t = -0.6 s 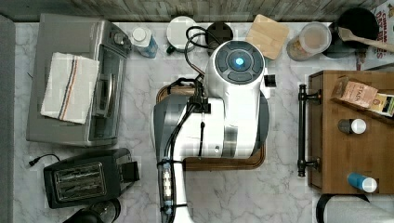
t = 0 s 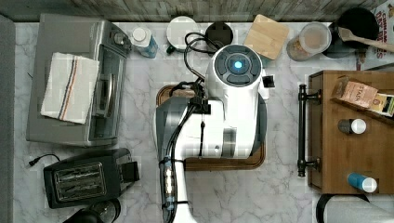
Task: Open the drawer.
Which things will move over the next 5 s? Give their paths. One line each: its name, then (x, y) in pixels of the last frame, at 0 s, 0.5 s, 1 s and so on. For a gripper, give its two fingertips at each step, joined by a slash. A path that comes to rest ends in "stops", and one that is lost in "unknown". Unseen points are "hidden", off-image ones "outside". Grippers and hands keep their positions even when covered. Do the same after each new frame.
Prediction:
wooden drawer with black handle: (354, 131) (354, 131) (354, 131) (354, 131) (354, 131) (354, 131) (354, 131) (354, 131) (353, 131) (343, 131) (325, 130)
gripper: (231, 113)/(205, 94) (252, 111)/(222, 105) (288, 120)/(258, 116) (316, 117)/(287, 112) (314, 113)/(286, 113) (322, 109)/(292, 109) (313, 115)/(285, 112) (310, 121)/(284, 119) (305, 134)/(281, 130) (297, 135)/(272, 131) (275, 132)/(251, 131)

